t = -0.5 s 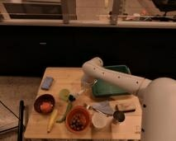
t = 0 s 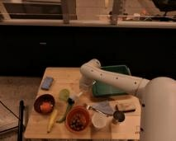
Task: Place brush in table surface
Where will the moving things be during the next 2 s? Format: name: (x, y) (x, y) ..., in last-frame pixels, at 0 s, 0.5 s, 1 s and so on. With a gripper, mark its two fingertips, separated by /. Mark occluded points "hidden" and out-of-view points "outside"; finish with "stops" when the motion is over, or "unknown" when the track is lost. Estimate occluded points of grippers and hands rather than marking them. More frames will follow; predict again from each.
robot's right gripper: (84, 94)/(83, 93) (83, 96)/(83, 95) (83, 97)/(83, 96) (85, 99)/(78, 92) (88, 99)/(75, 88)

